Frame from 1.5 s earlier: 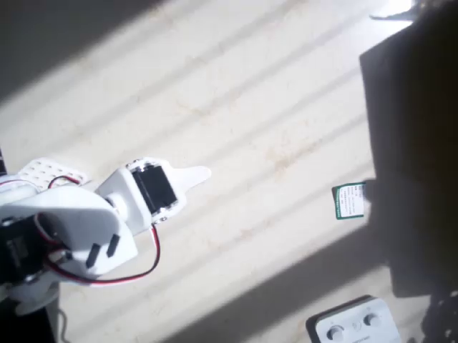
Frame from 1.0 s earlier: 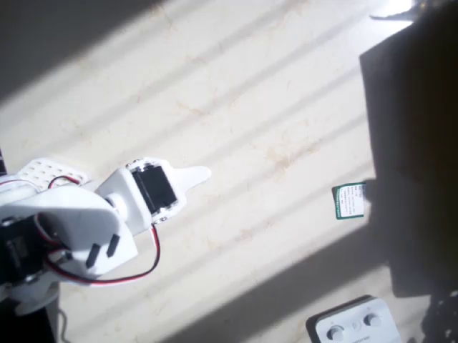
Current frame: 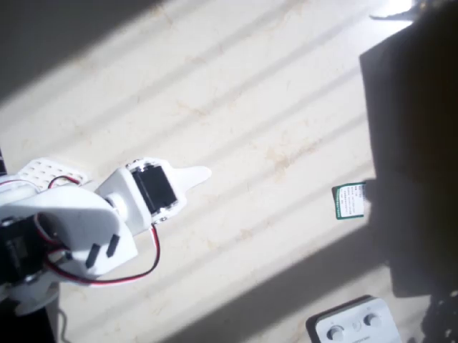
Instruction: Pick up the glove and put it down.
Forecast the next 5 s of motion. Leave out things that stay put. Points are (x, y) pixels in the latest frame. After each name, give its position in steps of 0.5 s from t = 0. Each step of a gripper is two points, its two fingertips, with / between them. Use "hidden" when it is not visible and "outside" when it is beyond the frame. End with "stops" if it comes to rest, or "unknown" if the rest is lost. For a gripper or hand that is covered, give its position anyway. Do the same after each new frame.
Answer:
gripper: (203, 176)/(204, 176) (204, 176)/(204, 176) (209, 177)/(209, 177) (232, 175)/(232, 175) (312, 7)/(313, 7) outside outside outside outside outside outside

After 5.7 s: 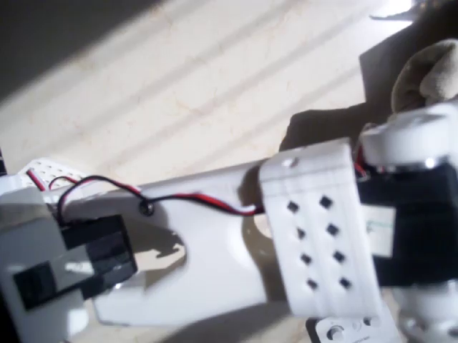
white work glove: (437, 94) (424, 207) (378, 208) stops
gripper: (437, 139)/(443, 137) (410, 237)/(415, 237) (353, 225)/(357, 225) (352, 225)/(356, 224) (346, 224)/(378, 218) (401, 221)/outside (377, 92)/(435, 64) (352, 99)/(390, 79) (358, 97)/(358, 96) (358, 96)/(358, 96) (362, 97)/(362, 97)

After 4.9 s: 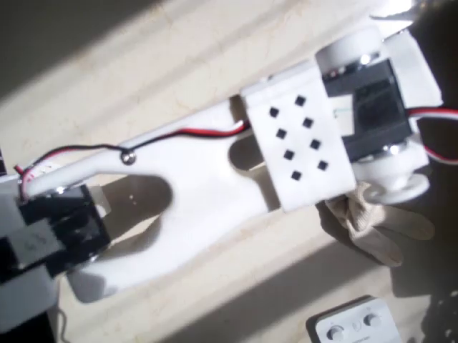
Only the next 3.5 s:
gripper: (364, 95)/(364, 95) (362, 113)/(362, 113) (270, 146)/(270, 146) (238, 155)/(238, 155) (230, 156)/(230, 156) (230, 156)/(230, 156) (188, 168)/(188, 168) (187, 169)/(187, 169)

